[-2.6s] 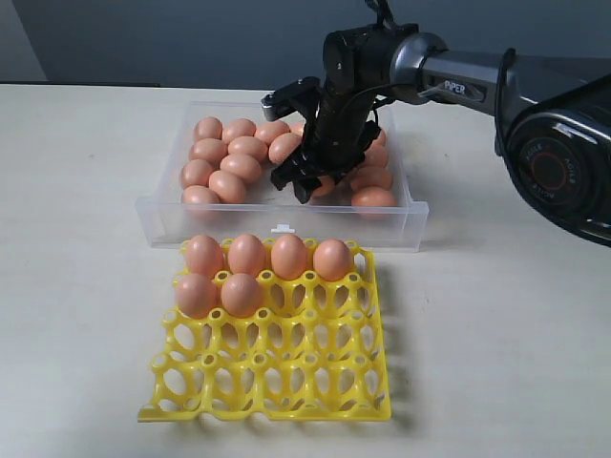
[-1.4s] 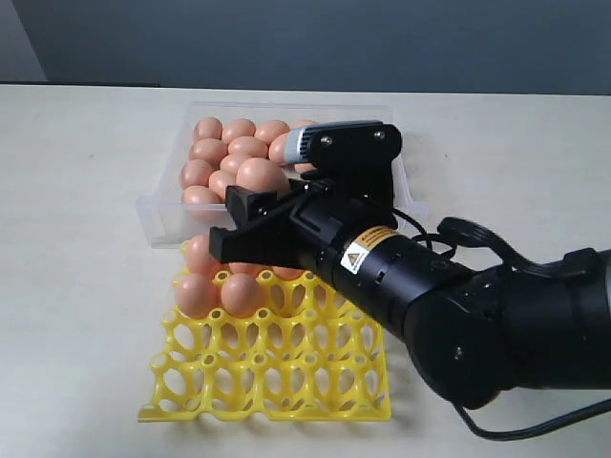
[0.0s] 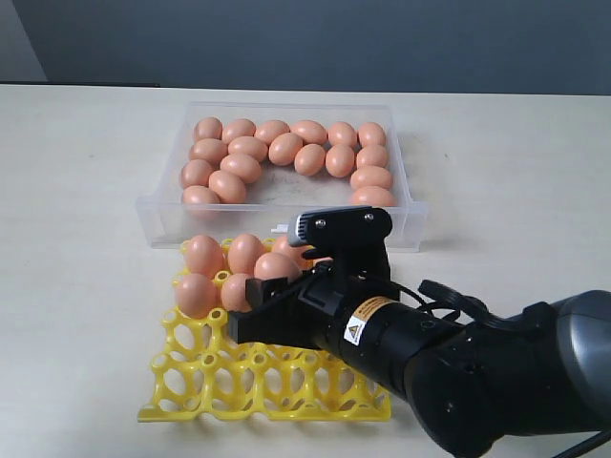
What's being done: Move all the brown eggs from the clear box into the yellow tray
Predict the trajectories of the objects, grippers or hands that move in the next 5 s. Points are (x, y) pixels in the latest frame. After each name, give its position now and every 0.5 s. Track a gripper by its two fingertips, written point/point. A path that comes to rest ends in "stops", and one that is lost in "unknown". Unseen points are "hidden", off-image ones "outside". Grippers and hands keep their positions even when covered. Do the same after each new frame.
brown egg: (277, 274) (287, 283) (286, 292) stops
brown egg: (309, 159) (309, 159) (309, 159) (309, 159) (309, 159) (310, 160) (311, 161) (310, 162) (308, 159) (316, 151) (338, 162)
robot's right gripper: (247, 288)/(295, 278) (237, 289)/(304, 277) (262, 203)/(323, 208) (284, 73)/(334, 88) (274, 129)/(317, 140) (291, 140)/(334, 147) (290, 166)/(333, 174) (292, 157)/(331, 164) (290, 164)/(321, 170) (246, 100)/(281, 101) (325, 187)/(366, 178)

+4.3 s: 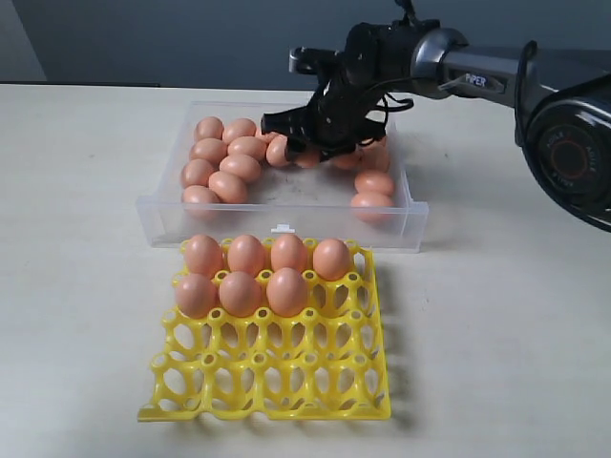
brown egg: (306, 154) (331, 146) (345, 213) (345, 261) (340, 271) (335, 274) (332, 295) (333, 297) (332, 290) stops
robot's right gripper: (286, 159)/(318, 161) (264, 94)/(307, 94) (322, 240)/(361, 225) (322, 280)/(358, 264) (309, 287)/(344, 268) (311, 290)/(347, 273) (308, 279)/(353, 263) (304, 240)/(351, 233) (349, 299)/(352, 298) (329, 146)/(331, 146) (294, 107)/(333, 98)

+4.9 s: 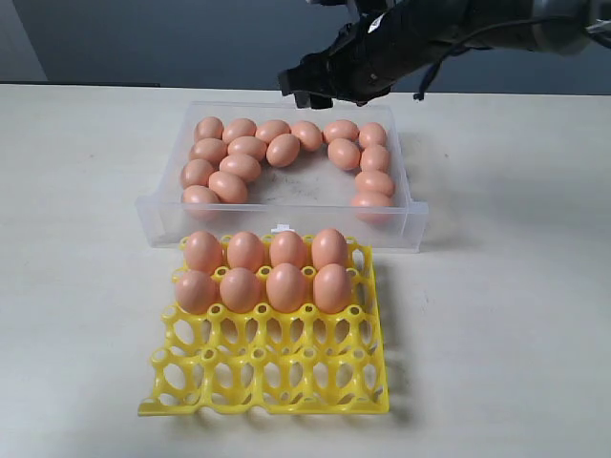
brown egg: (332, 288) (332, 288) (332, 288) (332, 288) (332, 288) (332, 288) (332, 288) hidden (332, 288) (325, 297) (320, 303)
brown egg: (305, 135) (305, 135) (305, 135) (306, 139) (307, 142) (270, 102) (209, 128) (164, 241) (180, 305) (180, 341) (174, 354)
yellow egg tray: (270, 326) (270, 326) (270, 326) (270, 326) (270, 326) (270, 326) (270, 326) (270, 326) (270, 326) (263, 338) (260, 349)
robot's right gripper: (296, 101)/(335, 94) (321, 140)/(355, 126) (324, 168)/(356, 153) (324, 165)/(352, 152) (303, 158)/(332, 150) (223, 81)/(259, 71) (182, 181)/(230, 161) (135, 275)/(185, 247) (146, 326)/(193, 301) (162, 355)/(208, 335) (145, 382)/(192, 363)

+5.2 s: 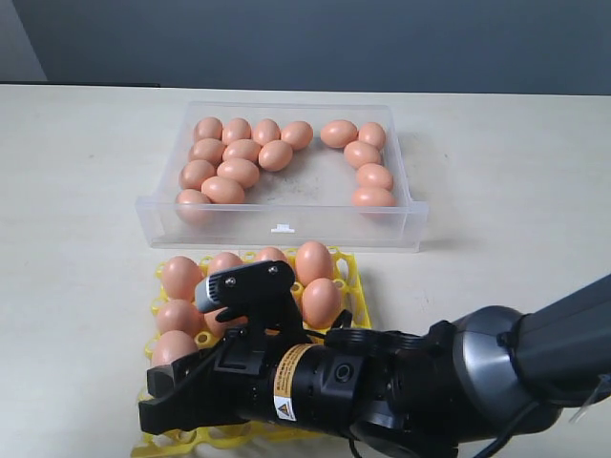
brown egg: (321, 303) (321, 303) (321, 303) hidden hidden hidden hidden (315, 315) hidden hidden hidden
brown egg: (175, 356) (173, 362) (172, 368) hidden hidden (158, 357) (157, 359) (157, 359) hidden hidden hidden
yellow egg tray: (262, 350) (262, 350) (262, 350) (254, 351) (246, 351) stops
robot's right gripper: (148, 383)/(195, 363) (135, 380)/(195, 356) (148, 329)/(149, 329) (156, 348)/(156, 348) (152, 343)/(153, 343) (178, 355)/(178, 355) (147, 407)/(148, 407) (134, 411)/(134, 411) (122, 397)/(123, 397) (136, 403)/(136, 403) (131, 404)/(132, 403)

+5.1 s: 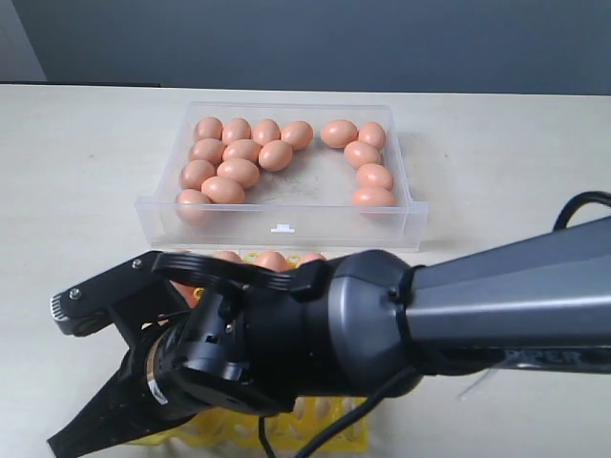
yellow egg tray: (245, 351) (250, 333) (250, 333) (250, 334) (254, 331) stops
robot's right gripper: (135, 398)/(135, 398) (130, 353)/(131, 352) (141, 361)/(141, 361) (148, 372)/(148, 372) (164, 343)/(164, 343) (150, 300)/(150, 300) (244, 162)/(246, 161) (248, 104)/(289, 95) (262, 142)/(298, 141) (258, 160)/(291, 163) (200, 96)/(240, 89)

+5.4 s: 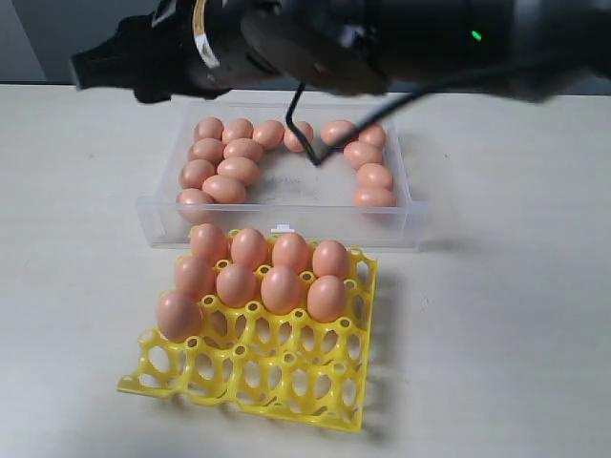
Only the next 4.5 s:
brown egg: hidden (173, 162) hidden hidden hidden hidden (222, 325) stops
robot's right gripper: (132, 64)/(191, 51) (171, 224)/(231, 199) (183, 303)/(235, 271) (179, 329)/(226, 296) (181, 341)/(231, 312) (181, 341)/(240, 309) (191, 241)/(257, 222) (317, 52)/(347, 58) outside (463, 153)/(468, 153)

